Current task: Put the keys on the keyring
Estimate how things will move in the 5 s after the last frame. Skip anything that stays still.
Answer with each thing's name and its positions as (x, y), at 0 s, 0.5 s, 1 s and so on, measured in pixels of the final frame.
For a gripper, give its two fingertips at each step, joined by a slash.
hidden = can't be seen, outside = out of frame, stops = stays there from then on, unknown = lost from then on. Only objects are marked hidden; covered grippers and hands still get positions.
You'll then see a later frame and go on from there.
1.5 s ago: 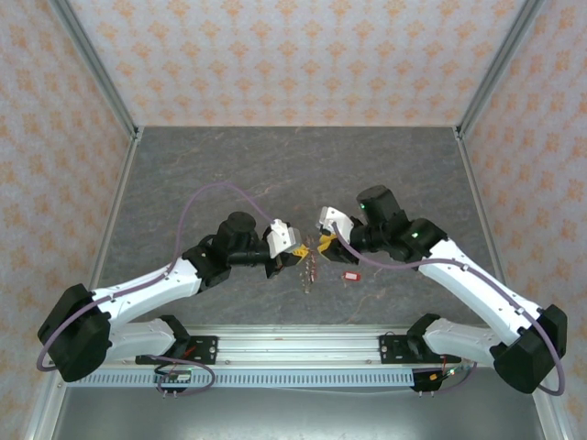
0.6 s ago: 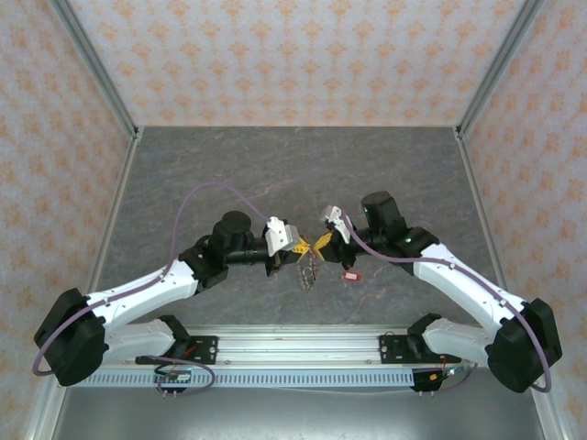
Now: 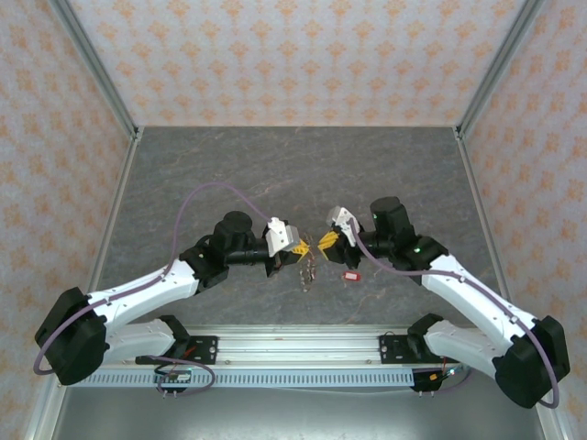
metal ring-shaped key holder with red-tagged keys: (308, 263) (308, 265) (307, 267) (299, 265) (290, 264) (287, 274) (290, 286) (296, 287) (300, 286) (301, 283) (304, 282)
robot's left gripper: (308, 249)/(308, 249) (308, 251)/(308, 251) (307, 253)/(307, 253) (305, 252)/(305, 252) (295, 250)/(295, 250) (290, 257)/(290, 257) (311, 273)/(311, 273) (319, 272)/(320, 276) (302, 252)/(306, 260) (246, 246)/(278, 245) (264, 272)/(283, 269)
robot's right gripper: (319, 248)/(321, 244) (313, 254)/(314, 248) (310, 254)/(310, 252) (317, 252)/(318, 247) (321, 246)/(324, 238) (327, 237)/(332, 231) (341, 224)/(348, 222) (342, 236)/(350, 236) (332, 255)/(341, 256) (320, 260)/(329, 258) (315, 264)/(324, 262)

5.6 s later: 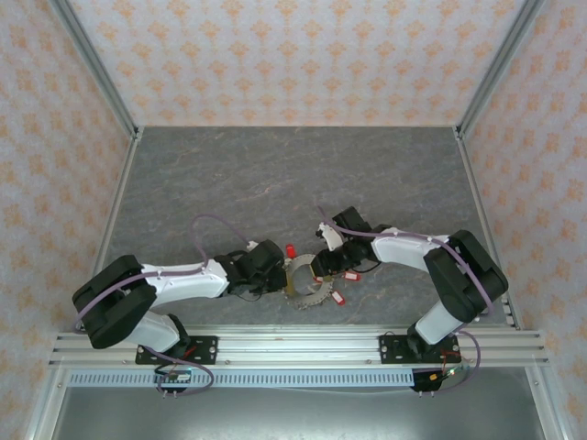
metal ring-shaped key holder with red-tagged keys: (307, 280) (310, 257) (313, 225) (315, 203) (313, 200) (314, 194) (310, 188) (298, 179) (303, 186) (305, 187) (298, 184)
robot's left gripper: (279, 282)/(283, 281) (268, 277)/(276, 275) (255, 253)/(278, 240) (288, 224)/(304, 211) (299, 217)/(308, 207) (301, 209)/(304, 205) (297, 198)/(297, 198) (280, 184)/(280, 184) (285, 191)/(286, 192) (288, 192)/(288, 192) (281, 191)/(281, 191)
robot's right gripper: (313, 271)/(320, 270) (318, 263)/(321, 262) (322, 220)/(324, 221) (325, 201)/(326, 202) (323, 198)/(324, 199) (325, 194)/(325, 195) (335, 197)/(338, 200) (356, 202)/(363, 200) (333, 214)/(341, 207) (326, 207)/(329, 204) (331, 212)/(331, 212)

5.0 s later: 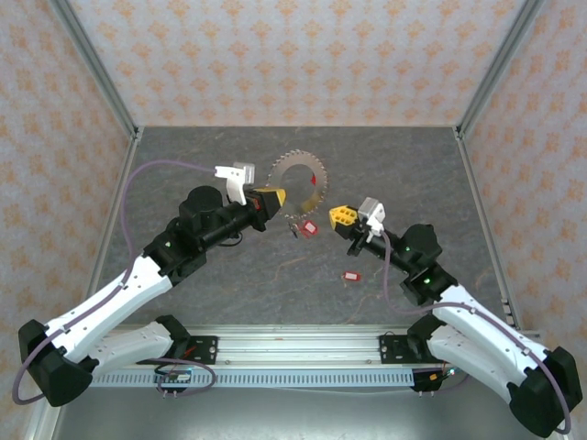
robot's right gripper: (331, 211)/(331, 211) (328, 214)/(333, 208) (328, 206)/(328, 206) (331, 210)/(335, 205) (328, 199)/(332, 195) (329, 199)/(329, 199) (325, 205)/(328, 202) (328, 206)/(330, 204) (335, 222)/(340, 216) (332, 225)/(336, 219) (317, 239)/(320, 234)

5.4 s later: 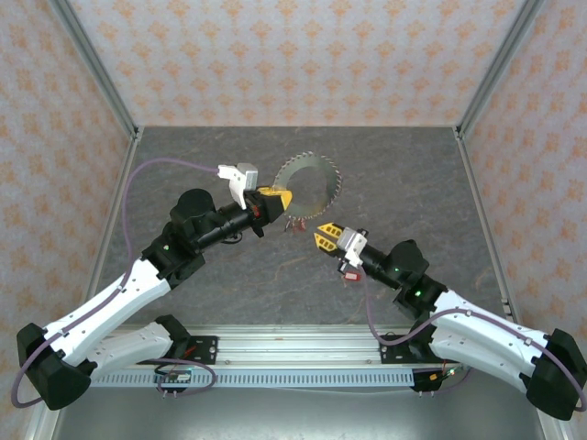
metal ring-shaped key holder with red-tagged keys: (307, 186) (308, 188) (308, 190) (308, 191) (309, 193) (310, 199) (309, 199) (308, 195) stops
robot's left gripper: (288, 192)/(289, 192) (289, 193)/(289, 194) (289, 195)/(289, 196) (289, 196)/(289, 196) (289, 196)/(289, 196) (290, 205)/(291, 206) (292, 205)/(292, 205) (289, 198)/(290, 199) stops

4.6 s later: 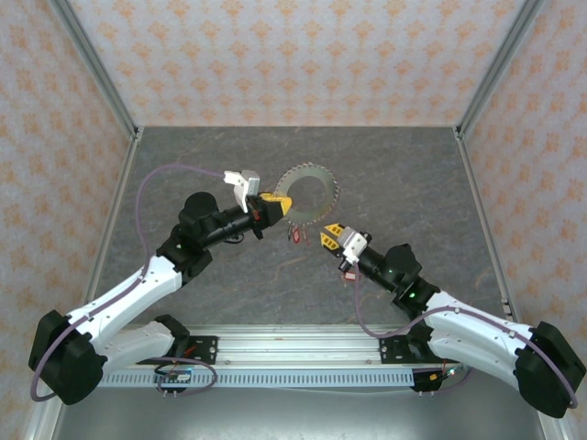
metal ring-shaped key holder with red-tagged keys: (306, 194) (306, 194) (305, 194) (305, 194) (304, 193) (298, 194) (290, 218) (292, 243) (296, 254) (298, 257) (300, 259)
robot's left gripper: (288, 199)/(289, 199) (288, 199)/(288, 199) (287, 199)/(288, 199) (287, 199)/(287, 199) (286, 199)/(287, 199) (281, 196)/(281, 197) (269, 223)/(274, 220) (261, 247)/(270, 241) (234, 243)/(251, 235) (227, 235)/(246, 233) (259, 230)/(269, 239)
robot's right gripper: (322, 232)/(326, 228) (319, 227)/(323, 223) (317, 227)/(320, 223) (317, 223)/(320, 219) (317, 219)/(319, 216) (319, 216)/(319, 216) (310, 229)/(310, 229) (307, 239)/(307, 239) (292, 250)/(292, 250) (300, 244)/(300, 244) (304, 244)/(304, 244)

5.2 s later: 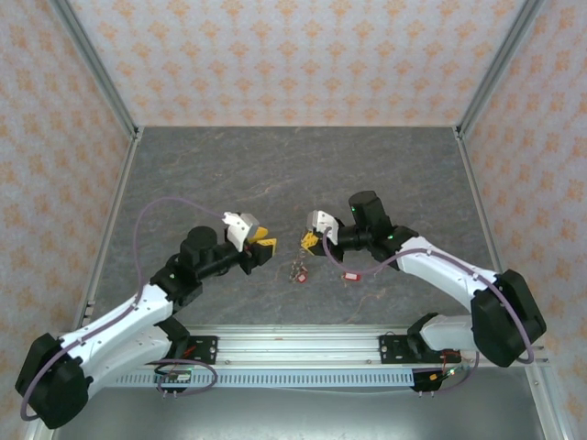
robot's left gripper: (267, 232)/(276, 241) (288, 238)/(293, 248) (301, 242)/(302, 249) (301, 245)/(302, 249) (301, 245)/(301, 249) (301, 247)/(301, 247) (301, 247)/(301, 247) (301, 247)/(302, 252) (300, 243)/(302, 249) stops

